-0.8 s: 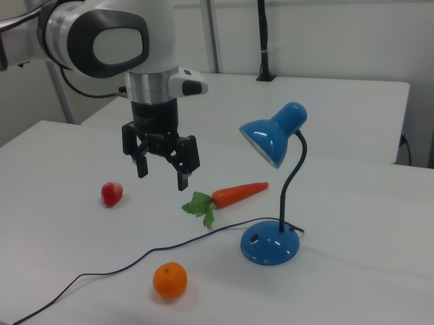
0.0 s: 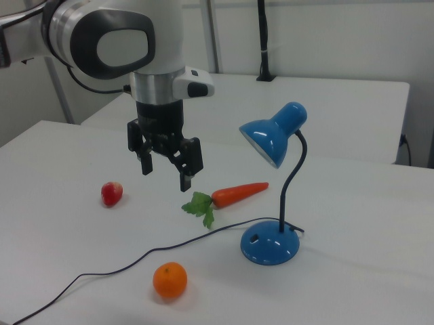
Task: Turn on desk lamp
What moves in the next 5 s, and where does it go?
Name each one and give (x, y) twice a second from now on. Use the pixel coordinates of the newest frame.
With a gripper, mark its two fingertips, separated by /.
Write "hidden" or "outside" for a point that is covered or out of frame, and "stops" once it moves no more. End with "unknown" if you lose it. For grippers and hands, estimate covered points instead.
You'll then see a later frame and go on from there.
gripper: (185, 189)/(151, 174) (193, 177)/(170, 158) (211, 177)/(198, 161) (206, 184)/(206, 184) (230, 200)/(230, 199) (239, 217)/(238, 216) (237, 225)/(237, 224) (245, 227)/(245, 227) (253, 235)/(253, 235) (256, 236)/(256, 236) (259, 238)/(259, 238)

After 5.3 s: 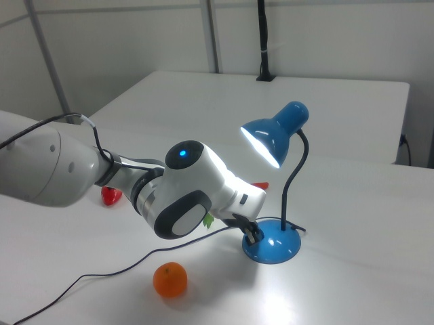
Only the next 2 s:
gripper: (261, 237)/(261, 237) (262, 236)/(262, 235) (241, 225)/(240, 225) (195, 212)/(195, 211) (160, 193)/(155, 190)

